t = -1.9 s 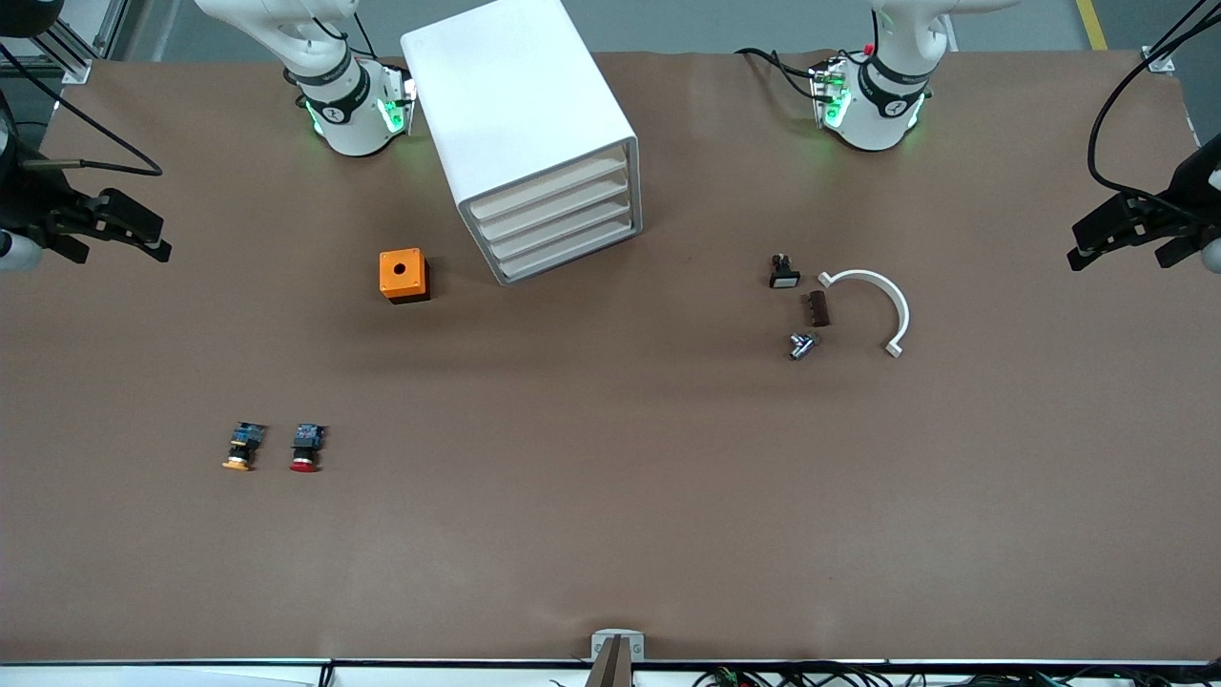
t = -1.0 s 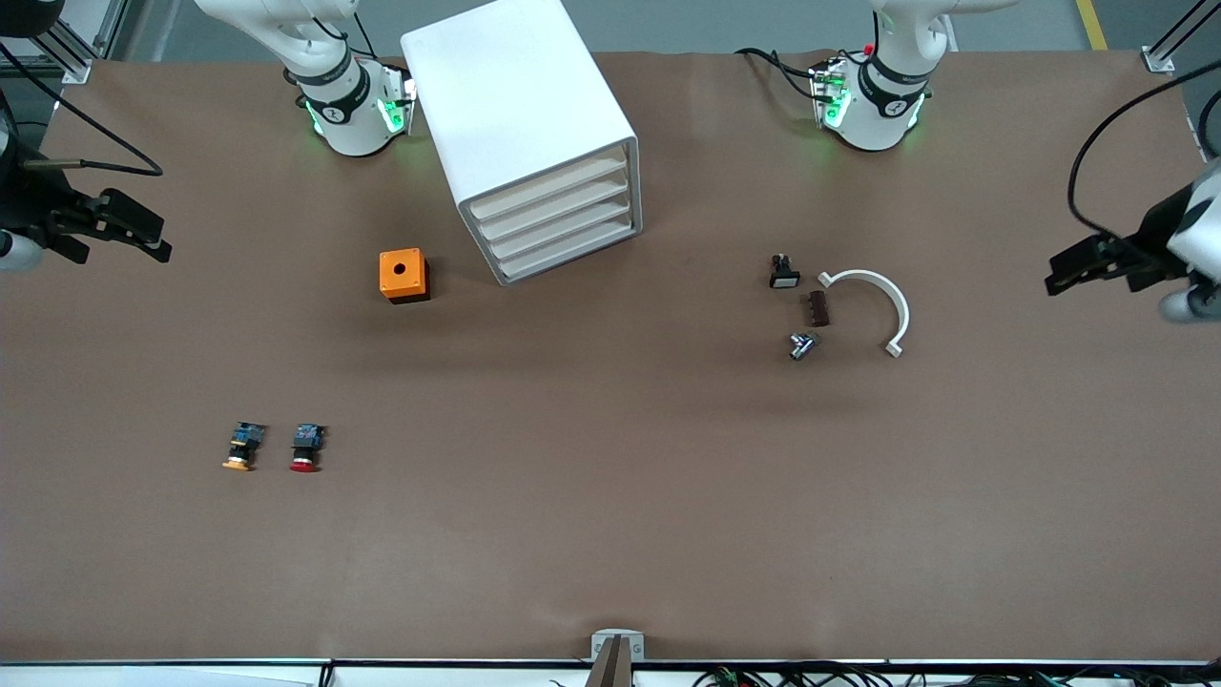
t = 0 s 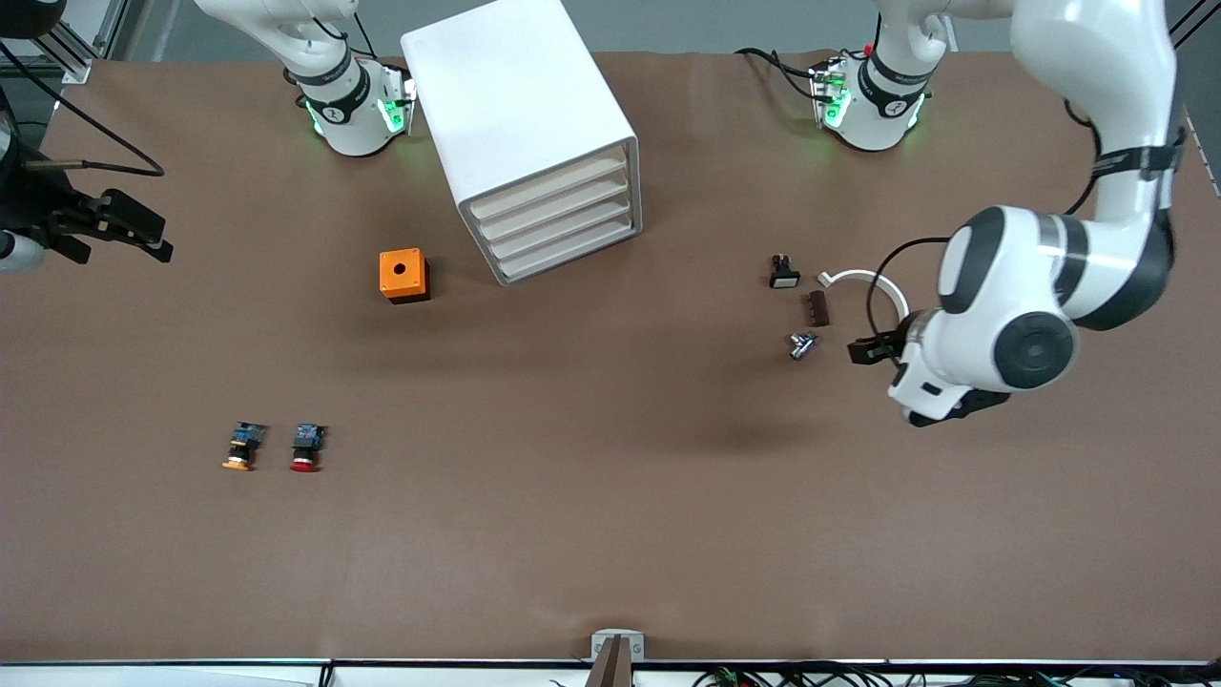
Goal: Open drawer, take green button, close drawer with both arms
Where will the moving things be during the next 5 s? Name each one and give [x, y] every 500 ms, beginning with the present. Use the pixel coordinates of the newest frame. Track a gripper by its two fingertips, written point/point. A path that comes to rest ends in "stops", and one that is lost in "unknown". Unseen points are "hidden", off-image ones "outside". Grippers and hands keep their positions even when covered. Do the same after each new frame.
robot's left gripper: [859, 345]/[916, 326] [802, 354]/[853, 327] [735, 355]/[775, 317] [686, 348]/[708, 300] [644, 338]/[654, 288] [613, 310]/[616, 267] [614, 252]/[617, 229] [613, 243]/[613, 226] [607, 224]/[607, 208] [608, 212]/[608, 200] [609, 208]/[609, 202]
robot's right gripper: [91, 257]/[167, 256] [92, 257]/[167, 256] [92, 257]/[167, 256] [92, 257]/[168, 256] [92, 257]/[168, 256] [92, 257]/[168, 256] [88, 256]/[164, 255] [87, 255]/[164, 254] [121, 290]/[193, 289] [141, 328]/[207, 331] [190, 306]/[249, 331]

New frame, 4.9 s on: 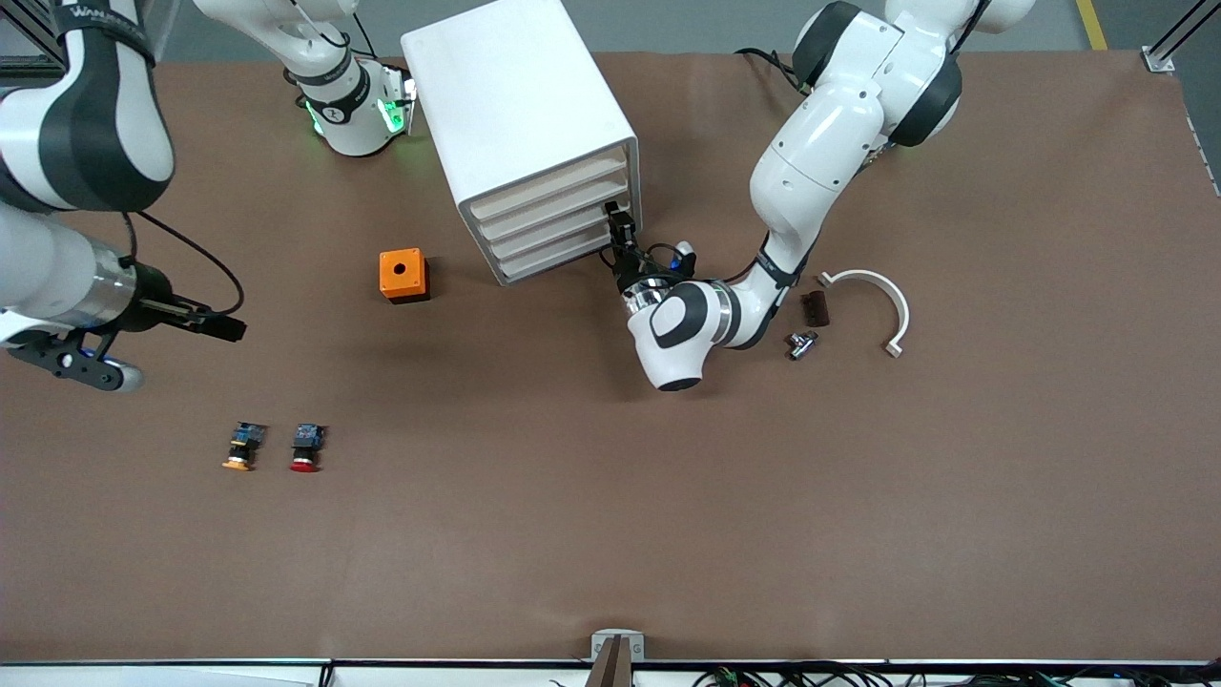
white drawer: [540, 177] [540, 180] [550, 199] [563, 227] [575, 252] [579, 261] stops
green push button: hidden hidden [598, 213] [612, 241] [625, 265] [631, 276] [633, 283] [634, 284] [631, 288] [590, 325] [549, 361]
robot's left gripper: [608, 208]/[608, 202] [610, 209]/[610, 204] [621, 232]/[621, 227] [634, 268]/[634, 264] [647, 288]/[647, 284] [656, 300]/[656, 295] [657, 316]/[660, 296] [662, 351]/[678, 311] [681, 376]/[708, 330] [695, 414]/[726, 373] [690, 429]/[728, 396]
robot's right gripper: [179, 309]/[240, 331] [273, 289]/[325, 324] [367, 275]/[411, 318] [491, 261]/[527, 304] [568, 245]/[597, 287] [598, 244]/[624, 284] [616, 255]/[642, 295] [623, 261]/[647, 299] [631, 267]/[648, 296] [640, 273]/[651, 290] [607, 317]/[623, 332]

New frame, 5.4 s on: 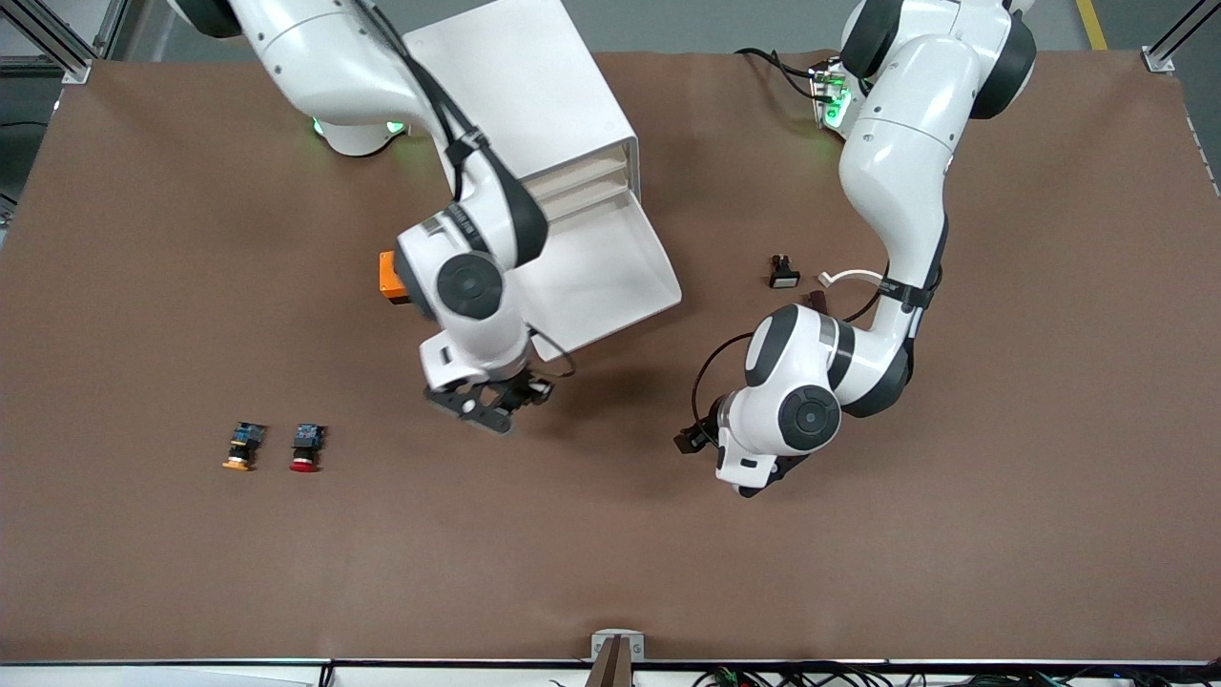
white drawer: [582, 267] [582, 267] [582, 267] [582, 267] [582, 267] [580, 264] [570, 244] [559, 221] [551, 204] [547, 193] [542, 182]
green push button: [513, 393] [392, 440] [376, 437] [363, 440] [374, 443] stops
robot's left gripper: [685, 434]/[727, 406] [675, 432]/[720, 404] [663, 421]/[708, 394] [634, 396]/[680, 372] [607, 374]/[653, 352] [592, 356]/[638, 336] [568, 327]/[614, 310] [552, 309]/[597, 290] [539, 288]/[583, 268] [526, 272]/[569, 250] [525, 264]/[566, 240]
robot's right gripper: [501, 390]/[523, 400] [393, 431]/[416, 435] [370, 427]/[392, 429] [351, 428]/[373, 429] [366, 429]/[388, 429] [364, 430]/[386, 430] [361, 436]/[383, 436] [343, 437]/[387, 437] [298, 408]/[352, 410] [193, 350]/[255, 353] [123, 307]/[190, 311]

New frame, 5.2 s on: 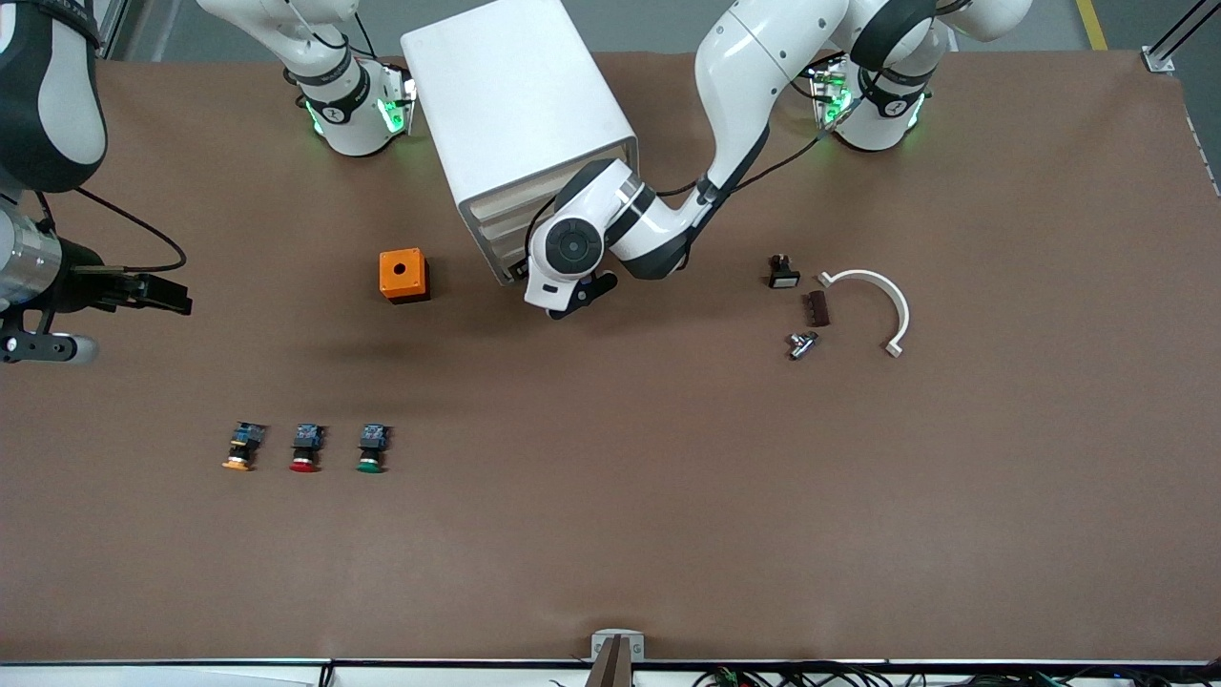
robot's left gripper: [525, 264]/[566, 240] [531, 285]/[573, 259] [572, 284]/[627, 263] [748, 244]/[818, 232] [868, 266]/[942, 254] [970, 241]/[1046, 238] [1029, 250]/[1104, 247] [1064, 249]/[1144, 245] [1070, 249]/[1152, 245] [1065, 250]/[1147, 245] [1062, 244]/[1143, 239]
robot's right gripper: [118, 304]/[186, 307] [112, 304]/[181, 309] [82, 295]/[156, 300] [124, 276]/[199, 276] [112, 272]/[188, 274] [103, 270]/[179, 273] [102, 255]/[178, 257] [110, 248]/[184, 250] [101, 247]/[173, 249] stops

